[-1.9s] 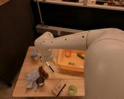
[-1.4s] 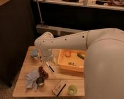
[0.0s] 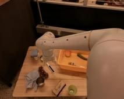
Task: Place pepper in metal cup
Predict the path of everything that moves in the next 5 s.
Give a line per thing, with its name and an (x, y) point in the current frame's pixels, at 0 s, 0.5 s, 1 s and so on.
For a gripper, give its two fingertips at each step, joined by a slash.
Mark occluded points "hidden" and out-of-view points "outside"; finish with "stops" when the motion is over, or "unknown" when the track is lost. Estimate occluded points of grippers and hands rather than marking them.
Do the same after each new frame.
robot's right gripper: (44, 65)/(56, 63) (56, 62)/(68, 59) (71, 58)/(84, 55) (78, 56)/(90, 53) (81, 53)/(92, 51) (84, 49)/(93, 48) (84, 50)/(94, 48) (81, 52)/(89, 49) (75, 54)/(82, 51) (75, 55)/(82, 52) (77, 56)/(84, 53)

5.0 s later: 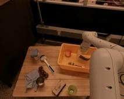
green pepper: (83, 57) (83, 57) (83, 57) (83, 57) (83, 57) (83, 57) (83, 57) (82, 56) (77, 56) (69, 59) (63, 60)
robot's right gripper: (77, 56)/(84, 53) (78, 57)/(85, 54) (79, 58)/(86, 55) (79, 58)/(86, 55) (79, 59)/(85, 55) (80, 58)/(84, 56) (82, 57)/(82, 57) (81, 56)/(82, 56) (75, 55)/(76, 55) (68, 58)/(69, 57) (62, 60)/(62, 60)

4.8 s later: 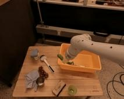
green pepper: (65, 60) (59, 60) (52, 61) (47, 61) (46, 62) (44, 64) (40, 70) (37, 72) (35, 73) (35, 75) (34, 76)
robot's right gripper: (64, 60)/(64, 60) (58, 60)/(59, 60) (52, 62)/(52, 61) (48, 63)/(48, 63) (48, 63)/(48, 63) (45, 66)/(45, 65) (40, 71)/(40, 70) (37, 73)/(37, 73) (35, 75)/(35, 74) (34, 76)/(34, 76) (34, 77)/(34, 77)

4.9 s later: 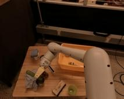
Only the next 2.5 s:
green pepper: (34, 76) (35, 77) (35, 77) (35, 77) (36, 78) (36, 78)
robot's right gripper: (35, 77)/(34, 77) (35, 78)/(35, 78) (35, 79)/(35, 78) (36, 79)/(35, 78) (36, 80)/(36, 79) (37, 80)/(36, 80)

